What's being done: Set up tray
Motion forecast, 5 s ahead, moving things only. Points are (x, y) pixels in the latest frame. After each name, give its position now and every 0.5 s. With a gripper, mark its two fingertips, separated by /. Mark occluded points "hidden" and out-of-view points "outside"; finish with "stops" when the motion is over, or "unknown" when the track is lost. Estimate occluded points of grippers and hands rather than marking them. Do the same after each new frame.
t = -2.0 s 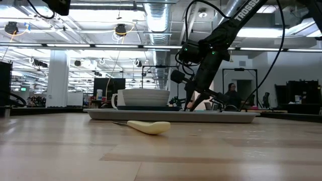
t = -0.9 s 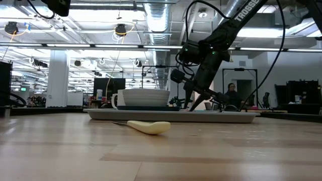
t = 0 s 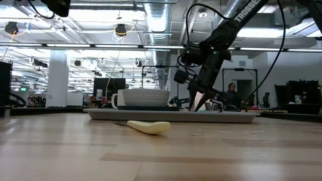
cream-handled knife: (146, 127) (146, 127) (146, 127) (146, 127) (146, 127) (146, 127) (146, 127) (146, 127) (146, 127) (147, 126) (180, 127)
robot's right gripper: (189, 111)/(193, 113) (194, 96)/(198, 97) (174, 79)/(178, 81) (140, 54)/(145, 59) (123, 71)/(129, 75) (120, 101)/(126, 103) (119, 98)/(126, 101) (112, 102)/(130, 108) (124, 122)/(142, 125) (139, 149)/(151, 148) (151, 150)/(156, 150)

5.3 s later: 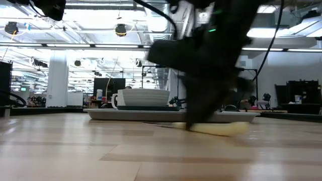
cream-handled knife: (204, 128) (231, 130) (258, 131) (268, 112) (269, 79) (240, 76) (212, 89) (214, 102) (217, 102) (219, 105) (220, 108)
robot's right gripper: (200, 144)/(203, 144) (270, 141)/(273, 139) (268, 140)/(270, 139) (292, 116)/(293, 116) (276, 72)/(278, 72) (221, 79)/(223, 79) (207, 91)/(209, 91) (209, 104)/(212, 104) (214, 104)/(216, 104) (213, 113)/(215, 113) (215, 116)/(218, 116)

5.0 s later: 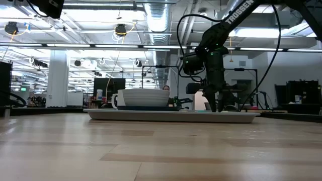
robot's left gripper: outside outside outside outside outside (62, 0)/outside (77, 28)/(71, 19) (78, 53)/(74, 47) (78, 55)/(74, 49) stops
robot's right gripper: (215, 116)/(218, 116) (215, 116)/(218, 116) (212, 110)/(215, 111) (208, 111)/(211, 111) (206, 111)/(213, 111) (208, 81)/(215, 82) (215, 20)/(218, 27) outside outside/(272, 10) (297, 14)/(281, 26) (297, 16)/(281, 27)

